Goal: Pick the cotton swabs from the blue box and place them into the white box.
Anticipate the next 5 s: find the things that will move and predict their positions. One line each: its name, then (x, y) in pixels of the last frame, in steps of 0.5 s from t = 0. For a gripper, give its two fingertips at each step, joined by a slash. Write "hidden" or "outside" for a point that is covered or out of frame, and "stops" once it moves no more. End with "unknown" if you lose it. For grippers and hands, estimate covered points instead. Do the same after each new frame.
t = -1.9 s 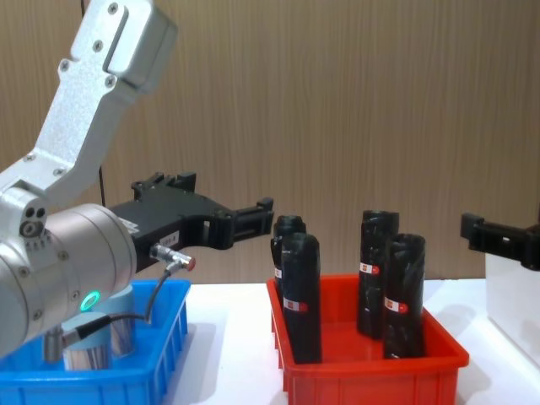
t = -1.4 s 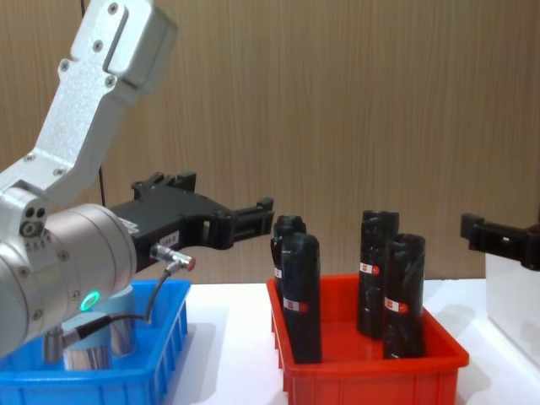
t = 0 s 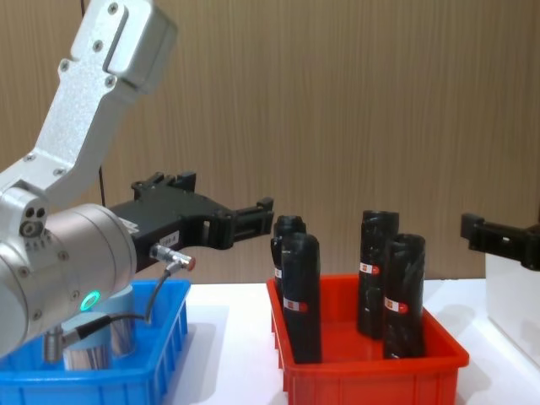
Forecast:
left gripper: (267, 215)/(189, 187) (257, 213)/(181, 189) (196, 239)/(121, 225) (141, 272)/(65, 265) (110, 302)/(37, 299) (102, 319)/(30, 316) (107, 320)/(37, 317) (112, 306)/(43, 303) (114, 277)/(44, 273) (112, 276)/(42, 272) (116, 298)/(48, 292)

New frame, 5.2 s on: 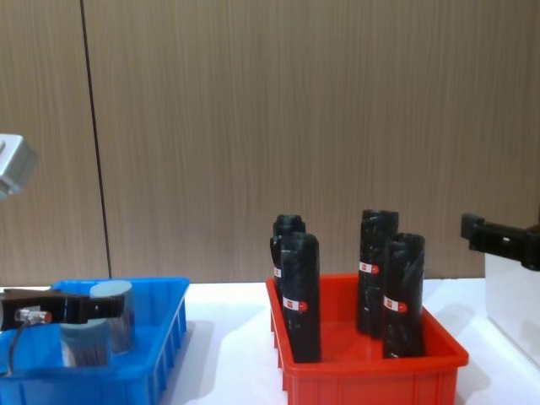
clear swab jar with blue lid: (85, 343) (86, 342) (90, 334) (113, 304) (162, 260) (213, 225) (274, 222) (321, 222) (337, 220) (341, 219) (343, 219)
left gripper: (119, 306)/(52, 300) (120, 320)/(65, 312) (118, 314)/(76, 306) (140, 277)/(100, 270) (185, 230)/(150, 225) (235, 190)/(204, 188) (298, 183)/(268, 183) (350, 183)/(317, 184) (367, 182)/(334, 184) (373, 181)/(339, 183) (374, 181)/(340, 183)
right gripper: (467, 226)/(538, 216) (467, 226)/(538, 216) (467, 226)/(538, 216) (467, 226)/(538, 216) (467, 226)/(538, 216) (467, 226)/(538, 216) (467, 226)/(538, 216) (467, 226)/(538, 216) (457, 229)/(531, 217) (432, 235)/(499, 222) (397, 244)/(446, 233)

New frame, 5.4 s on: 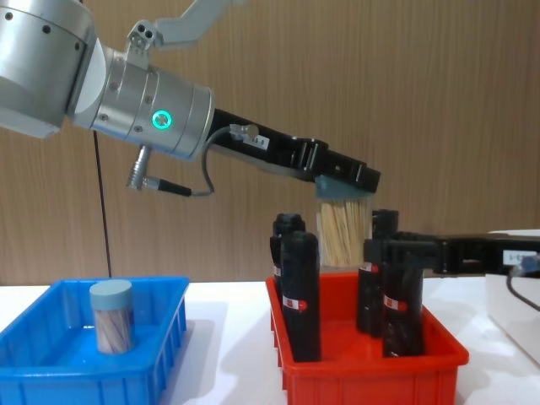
clear swab jar with blue lid: (344, 219) (344, 219) (344, 219) (342, 219) (333, 215) (327, 208) (329, 208) (334, 214) (347, 223) (372, 220) (400, 215)
left gripper: (375, 181)/(341, 183) (375, 181)/(341, 183) (375, 181)/(341, 183) (375, 181)/(341, 183) (377, 179)/(338, 180) (382, 180)/(329, 178) stops
right gripper: (369, 251)/(403, 242) (351, 243)/(386, 241) (331, 236)/(370, 236) (318, 236)/(355, 235) (312, 228)/(339, 226) (306, 218)/(334, 217) (307, 218)/(336, 217) (313, 226)/(342, 223) (327, 239)/(359, 232) (351, 236)/(385, 230) (378, 230)/(413, 226)

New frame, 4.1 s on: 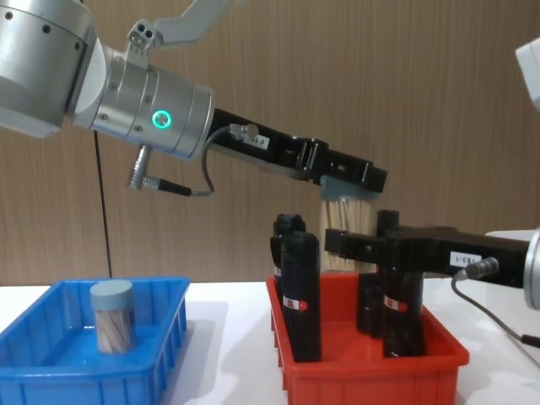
clear swab jar with blue lid: (350, 224) (378, 219) (406, 214) (457, 204) (518, 190) hidden hidden hidden hidden hidden hidden
left gripper: (381, 181)/(329, 178) (381, 181)/(329, 178) (381, 181)/(329, 178) (381, 181)/(329, 178) (381, 181)/(329, 178) (381, 181)/(329, 178) (381, 181)/(329, 178) (381, 181)/(329, 178) (381, 181)/(329, 178) (369, 195)/(318, 187) (354, 213)/(304, 198)
right gripper: (330, 241)/(362, 234) (356, 235)/(390, 230) (383, 229)/(418, 225) (433, 218)/(471, 217) (495, 202)/(533, 202) outside outside outside outside outside (528, 233)/(538, 226)

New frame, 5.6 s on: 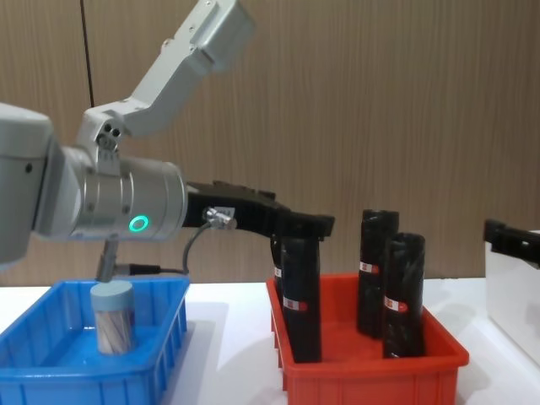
left gripper: (329, 226)/(270, 203) (306, 229)/(241, 201) (284, 220)/(211, 192) (270, 215)/(192, 187) stops
right gripper: (489, 231)/(538, 222) (467, 226)/(538, 216) (467, 226)/(538, 216) (467, 226)/(538, 216) (467, 226)/(538, 216) (467, 226)/(538, 216) (467, 226)/(538, 216) (467, 226)/(538, 216) (467, 223)/(538, 212) (463, 231)/(522, 222) (446, 246)/(494, 238)

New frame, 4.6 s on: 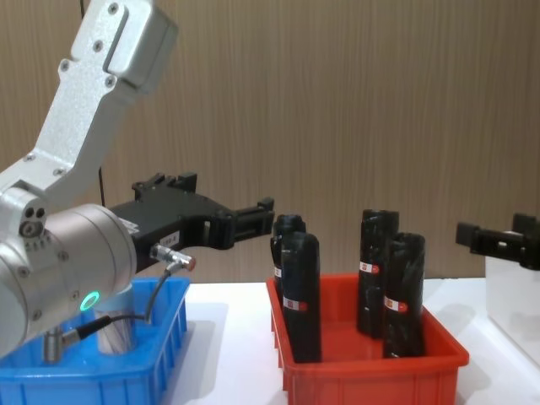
black roll with red label: (404, 300) (404, 300) (403, 299) (401, 297) (400, 298) (401, 299) (400, 299) (400, 299) (402, 295) (404, 290) (406, 287)
right gripper: (462, 234)/(518, 224) (442, 249)/(489, 241) (422, 255)/(465, 248) (407, 258)/(447, 251) (396, 252)/(433, 247) (383, 246)/(418, 242) (377, 250)/(412, 242) (370, 253)/(405, 241) (374, 248)/(406, 236) (384, 236)/(413, 228) (390, 229)/(417, 223)

